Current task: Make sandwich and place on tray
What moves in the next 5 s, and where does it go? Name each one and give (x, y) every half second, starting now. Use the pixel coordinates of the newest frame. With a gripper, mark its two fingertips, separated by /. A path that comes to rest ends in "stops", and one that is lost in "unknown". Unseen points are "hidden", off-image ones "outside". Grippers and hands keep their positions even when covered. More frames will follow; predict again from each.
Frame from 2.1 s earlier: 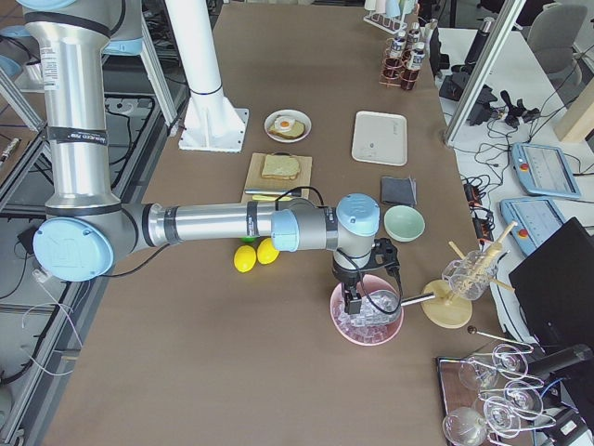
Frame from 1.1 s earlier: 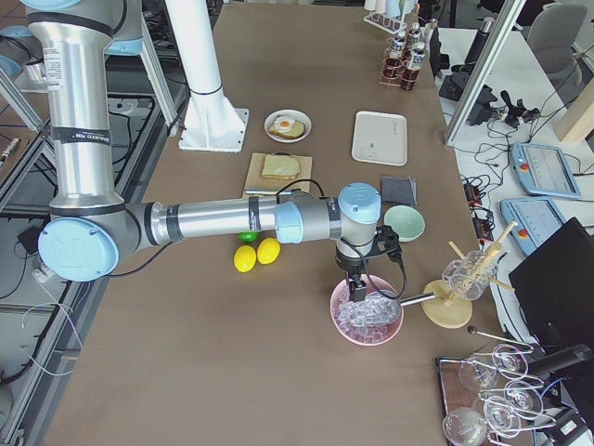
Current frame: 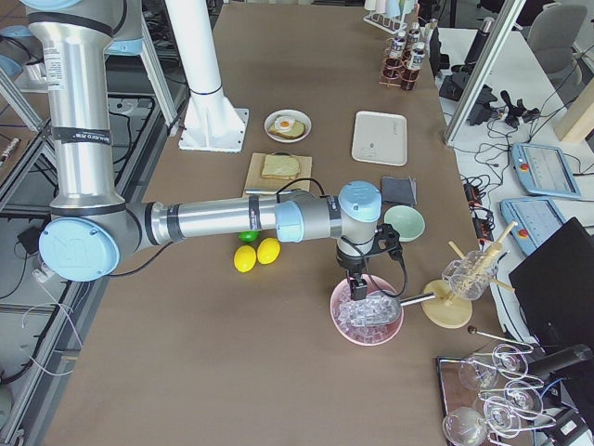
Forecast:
robot's left gripper: outside outside outside outside outside outside outside (353, 12)/(351, 18) (346, 33)/(345, 39) (337, 63)/(338, 69) (330, 76)/(331, 82)
robot's right gripper: (344, 267)/(354, 297) (346, 265)/(356, 294) (349, 259)/(360, 288) (349, 255)/(358, 285) (356, 247)/(360, 276) (368, 210)/(377, 236) (369, 178)/(380, 201) (355, 151)/(360, 172) (330, 149)/(331, 169) (304, 164)/(302, 185) (279, 168)/(276, 188)

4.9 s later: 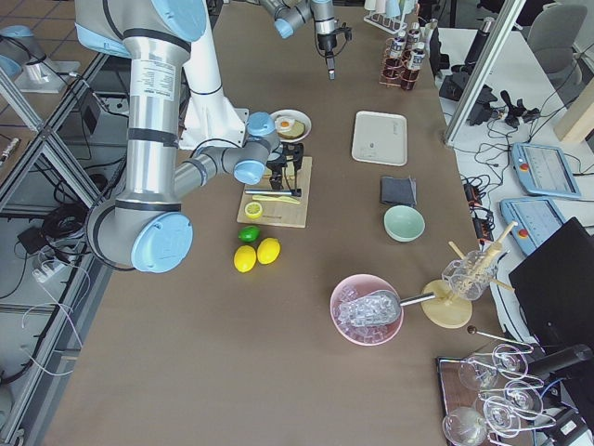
plain bread slice: (280, 167) (280, 167) (281, 167) (281, 167) (282, 162) (285, 149) (288, 136) (289, 129) (289, 126) stops
robot's right gripper: (285, 168)/(282, 189) (270, 169)/(267, 188) (268, 168)/(266, 181) (269, 168)/(268, 179) (269, 171)/(268, 177) (270, 165)/(269, 167) (274, 142)/(274, 144) (281, 118)/(281, 119) (278, 118)/(277, 119) (274, 121)/(274, 122) (274, 122)/(274, 123)

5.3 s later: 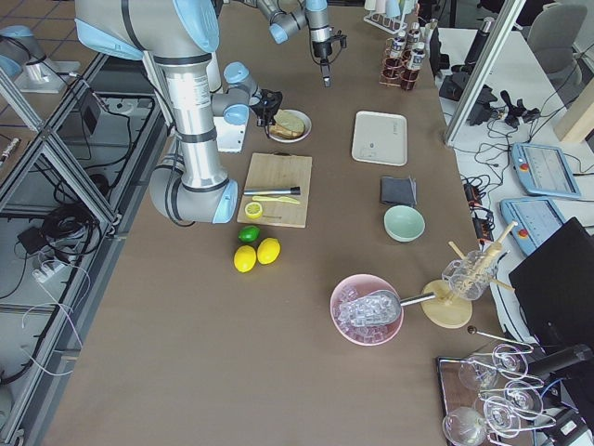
plain bread slice: (287, 122) (287, 122) (287, 122) (287, 122) (287, 122) (287, 122) (287, 122) (295, 118) (307, 112) (335, 112) (367, 118)
round white plate: (288, 125) (288, 125) (288, 125) (288, 125) (288, 125) (288, 125) (288, 125) (296, 122) (308, 115) (335, 115) (367, 120)
bread slice with fried egg: (287, 127) (287, 127) (287, 127) (287, 127) (287, 127) (287, 127) (287, 127) (295, 124) (307, 118) (335, 118) (367, 123)
robot's left gripper: (327, 81)/(327, 87) (327, 81)/(328, 88) (326, 82)/(326, 88) (314, 90)/(314, 96) (300, 99)/(299, 107) (296, 109)/(295, 114) (292, 114)/(291, 116) (289, 116)/(289, 116) (302, 108)/(302, 108) (334, 100)/(334, 100) (369, 105)/(369, 105)
robot's right gripper: (274, 124)/(273, 125) (279, 119)/(277, 131) (309, 122)/(306, 141) (349, 152)/(352, 171) (373, 191)/(382, 213) (375, 210)/(387, 235) (374, 212)/(387, 237) (374, 213)/(387, 238) (371, 218)/(383, 243) stops

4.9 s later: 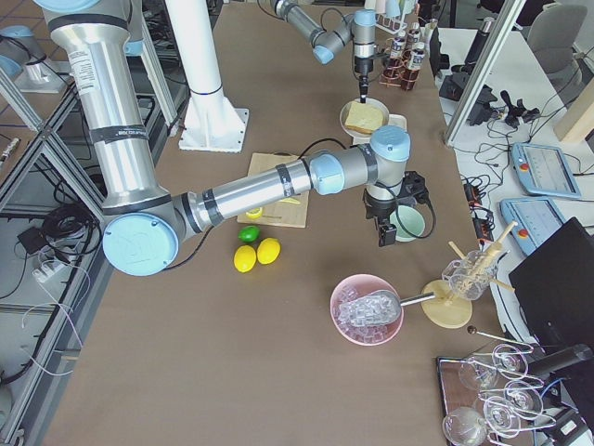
plain bread slice: (364, 116) (375, 123) (384, 131) (381, 137) stops
round white plate: (364, 118) (375, 125) (384, 132) (381, 139) stops
bread slice with fried egg: (364, 121) (375, 128) (384, 135) (381, 141) stops
robot's left gripper: (361, 104)/(361, 104) (380, 109)/(381, 109) (379, 116)/(379, 116) (381, 106)/(383, 111) (370, 71)/(372, 77) (355, 30)/(356, 37) outside/(349, 5) outside outside stops
robot's right gripper: (370, 219)/(382, 244) (369, 221)/(381, 246) (366, 225)/(379, 250) (366, 226)/(378, 252) (349, 249)/(358, 276) (329, 274)/(334, 303) (320, 290)/(321, 322) stops

